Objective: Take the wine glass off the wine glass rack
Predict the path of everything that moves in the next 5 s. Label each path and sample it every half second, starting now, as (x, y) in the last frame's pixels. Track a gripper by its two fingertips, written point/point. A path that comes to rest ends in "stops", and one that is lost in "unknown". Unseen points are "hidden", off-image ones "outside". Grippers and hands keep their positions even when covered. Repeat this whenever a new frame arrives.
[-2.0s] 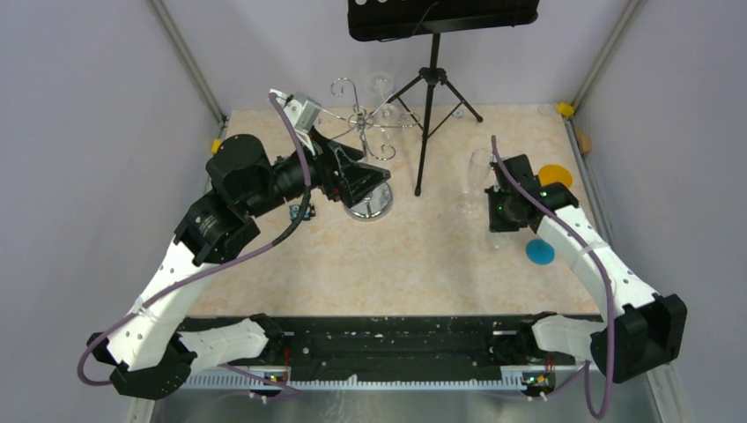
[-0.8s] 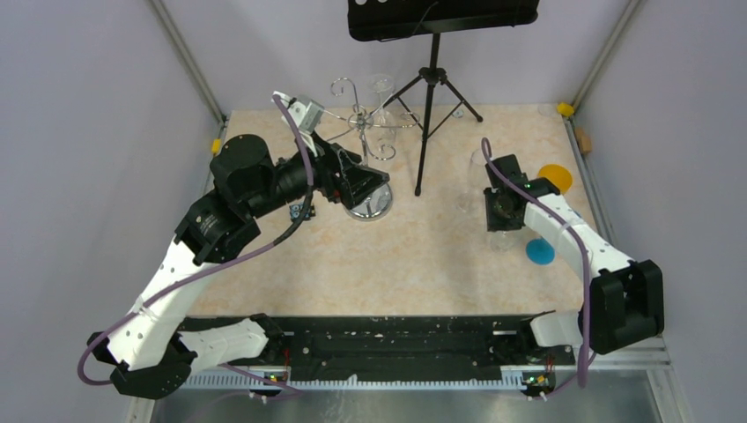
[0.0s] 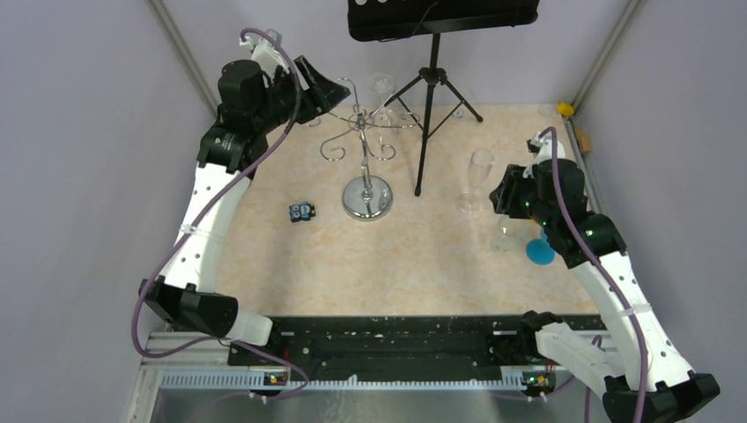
clear wine glass: (386, 106) (386, 106) (386, 106) (386, 104) (385, 102) (384, 99) (386, 108) (377, 112) (373, 86) (373, 82) (392, 82)
robot's left gripper: (331, 97)/(348, 89) (348, 85)/(357, 73) (361, 84)/(367, 75) (367, 83)/(371, 76) (377, 78)/(377, 78) (382, 81)/(382, 81) (379, 83)/(379, 83) (370, 82)/(370, 82) (355, 69)/(355, 69) (365, 66)/(365, 66) (389, 62)/(389, 62)
robot's right gripper: (493, 193)/(506, 194) (491, 189)/(496, 189) (486, 196)/(490, 197) (484, 197)/(488, 197) (482, 199)/(485, 200) stops

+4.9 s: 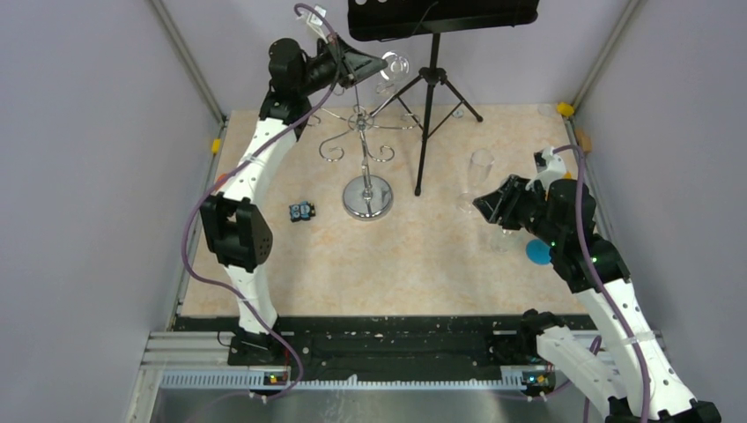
clear wine glass: (389, 79) (418, 100) (441, 125) (444, 161) (439, 185) (435, 197) (451, 186) (470, 169) (477, 158) (485, 155) (489, 153)
robot's left gripper: (386, 62)/(386, 62) (415, 82)/(415, 82) (432, 97)/(432, 97) (427, 129)/(427, 129) (420, 154)/(420, 154) (421, 164)/(421, 164) (418, 168)/(416, 155) (408, 184)/(406, 168) (432, 190)/(429, 179) (452, 174)/(450, 169) (457, 165)/(456, 164)
robot's right gripper: (477, 199)/(488, 201) (475, 198)/(492, 200) (479, 186)/(494, 185) (466, 187)/(482, 175) (438, 198)/(444, 176) (424, 191)/(425, 182) (424, 176)/(424, 175) (484, 143)/(484, 143) (493, 133)/(493, 133) (503, 134)/(502, 134) (508, 133)/(508, 133)

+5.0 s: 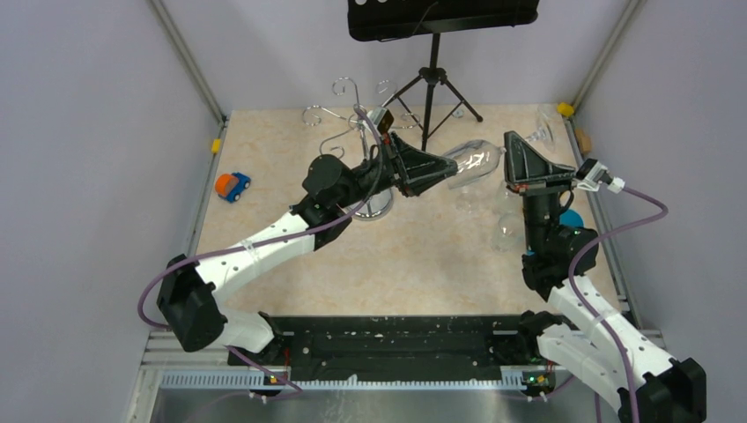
clear wine glass: (489, 153) (487, 157) (458, 156) (419, 167) (447, 197) (462, 213) stops
robot's left gripper: (457, 165)/(456, 164) (454, 158)/(454, 157) (441, 156)/(442, 156) (431, 173)/(432, 174) (462, 208)/(463, 209) (464, 227)/(465, 229) (471, 235)/(471, 236) (468, 240)/(468, 241) (467, 231)/(470, 242) (475, 219)/(479, 232) (478, 205)/(486, 223)
robot's right gripper: (509, 133)/(509, 133) (507, 144)/(502, 143) (497, 174)/(491, 175) (494, 206)/(495, 208) (546, 208)/(551, 210) (560, 211)/(566, 215) (561, 211)/(567, 215) (561, 211)/(567, 215) (558, 211)/(563, 215) (551, 211)/(557, 215) (567, 212)/(572, 215)

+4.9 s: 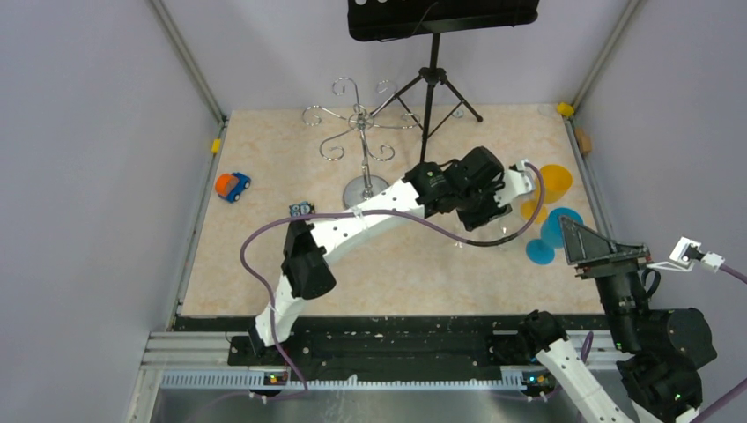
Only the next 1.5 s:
robot's left gripper: (478, 208)/(484, 224) (428, 172)/(455, 206) (276, 190)/(315, 199) (229, 208)/(265, 207)
robot's right gripper: (563, 212)/(568, 215) (599, 211)/(619, 219) (609, 212)/(650, 228) (627, 225)/(672, 244)

